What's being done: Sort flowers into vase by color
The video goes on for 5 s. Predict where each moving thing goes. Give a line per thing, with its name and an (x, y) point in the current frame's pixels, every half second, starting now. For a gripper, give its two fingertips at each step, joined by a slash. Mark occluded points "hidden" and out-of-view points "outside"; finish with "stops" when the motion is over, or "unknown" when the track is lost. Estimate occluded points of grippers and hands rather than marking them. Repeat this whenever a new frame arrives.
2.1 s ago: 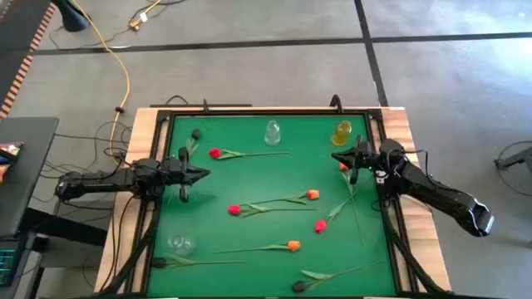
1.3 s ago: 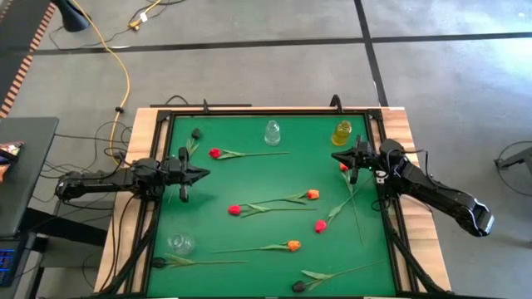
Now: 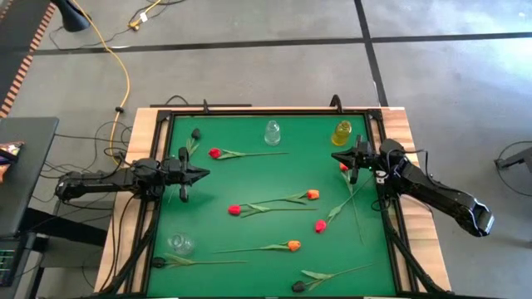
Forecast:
red tulip: (340, 206) (340, 206) (340, 206) (340, 206) (340, 206) (340, 206) (340, 206) (338, 205) (336, 204) (334, 199) (326, 171)
robot's left gripper: (210, 173)/(210, 173) (209, 171)/(209, 171) (209, 167)/(209, 167) (200, 146)/(201, 147) (205, 133)/(208, 140) (239, 129)/(242, 137) (254, 139)/(257, 147) stops
robot's right gripper: (331, 156)/(332, 155) (331, 156)/(332, 155) (332, 155)/(332, 154) (333, 151)/(333, 150) (329, 160)/(329, 159) (346, 195)/(344, 190) (349, 208)/(344, 199) (349, 207)/(346, 199) (346, 207)/(343, 202) (342, 205)/(341, 204) (319, 175)/(319, 174)

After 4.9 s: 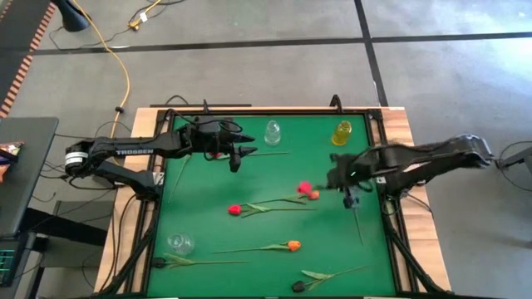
red tulip: (327, 183) (321, 124) (301, 102) (285, 85) (284, 87) (283, 88) (278, 94) (274, 102) (271, 103) stops
robot's left gripper: (255, 140)/(257, 148) (248, 131)/(253, 138) (240, 134)/(244, 141) (232, 135)/(235, 140) (232, 134)/(235, 140) (231, 134)/(235, 139) (232, 134)/(235, 140) (232, 135)/(236, 140) (232, 137)/(235, 142) (233, 141)/(236, 148) (234, 146)/(236, 153)
robot's right gripper: (325, 188)/(325, 187) (307, 123)/(307, 122) (282, 95)/(282, 94) (280, 90)/(280, 89) (280, 94)/(280, 93) (279, 94)/(279, 94) (274, 101)/(274, 100) (269, 110)/(271, 108) (276, 119)/(281, 112) (290, 157)/(292, 147) (293, 204)/(294, 193)

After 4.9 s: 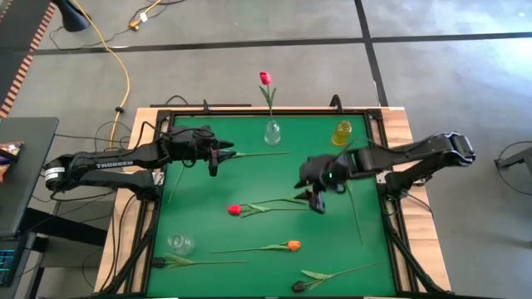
red tulip: (267, 210) (267, 210) (267, 210) (267, 210) (267, 211) (267, 211) (265, 198) (268, 176) (266, 128) (262, 94) (277, 84)
robot's left gripper: (234, 146)/(236, 153) (234, 148)/(236, 154) (234, 159)/(236, 166) (233, 160)/(235, 168) (233, 159)/(235, 167) (233, 159)/(235, 166) (233, 158)/(235, 165) stops
robot's right gripper: (295, 199)/(295, 189) (285, 212)/(286, 202) (277, 216)/(278, 208) (277, 214)/(278, 207) (281, 216)/(281, 211) (279, 214)/(279, 213) (275, 201)/(275, 201) (283, 181)/(283, 181) (278, 135)/(278, 135) (263, 99)/(263, 99) (279, 94)/(279, 94)

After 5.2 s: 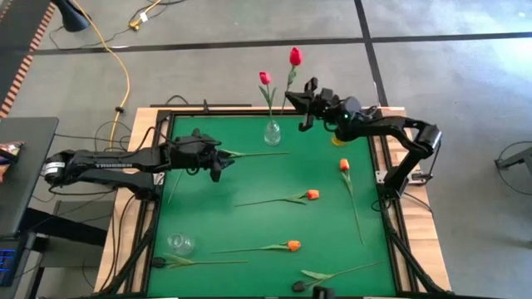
red tulip: (288, 85) (277, 91) (274, 98) (270, 101) (269, 103) (266, 111) stops
robot's left gripper: (231, 155)/(235, 161) (231, 155)/(235, 161) (231, 158)/(235, 163) (231, 158)/(235, 163) (231, 158)/(235, 163) (232, 159)/(235, 165) (232, 161)/(235, 168) (240, 157)/(242, 164) (249, 152)/(250, 160) (246, 152)/(247, 159) (244, 156)/(244, 157)
robot's right gripper: (286, 94)/(286, 94) (276, 98)/(276, 98) (272, 103)/(272, 103) (270, 106)/(270, 106) (268, 109)/(269, 108) (267, 112)/(269, 108) (270, 122)/(273, 113) (288, 151)/(289, 142) (291, 178)/(290, 168) stops

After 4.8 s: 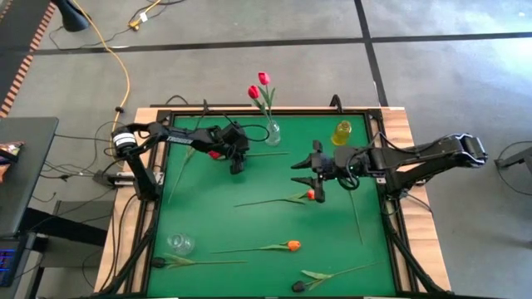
red tulip: (244, 154) (241, 154) (263, 148) (286, 130) (288, 128) (285, 131) (285, 134) (284, 136) (298, 125) (302, 102) (292, 97)
robot's left gripper: (244, 154)/(245, 158) (244, 155)/(244, 155) (261, 157)/(261, 157) (291, 127)/(291, 127) (292, 125)/(292, 125) (289, 128)/(289, 128) (289, 132)/(289, 132) (289, 125)/(291, 127) (261, 88)/(263, 94) (232, 87)/(238, 95) (240, 107)/(243, 112)
robot's right gripper: (291, 179)/(291, 168) (303, 165)/(303, 153) (300, 158)/(300, 147) (310, 127)/(312, 119) (304, 117)/(304, 111) (299, 116)/(299, 113) (299, 116)/(299, 115) (298, 118)/(298, 118) (295, 121)/(295, 120) (291, 109)/(291, 108) (282, 105)/(283, 104)

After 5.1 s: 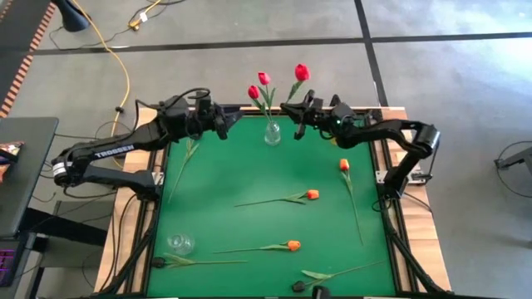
red tulip: (289, 96) (284, 97) (280, 104) (280, 111) (278, 118) stops
robot's left gripper: (240, 108)/(244, 112) (241, 110)/(245, 115) (241, 109)/(244, 114) (241, 109)/(244, 114) (241, 110)/(245, 115) (243, 121)/(246, 127) (246, 134)/(248, 141) (262, 168)/(261, 178) (269, 188)/(268, 197) (278, 194)/(277, 204) (276, 197)/(276, 201)
robot's right gripper: (281, 105)/(281, 104) (277, 105)/(277, 105) (275, 111)/(276, 110) (275, 113)/(277, 108) (274, 122)/(279, 112) (290, 126)/(294, 114) (310, 139)/(314, 128) (323, 170)/(326, 158) (338, 187)/(340, 173) (349, 185)/(351, 170) (350, 176)/(353, 161)

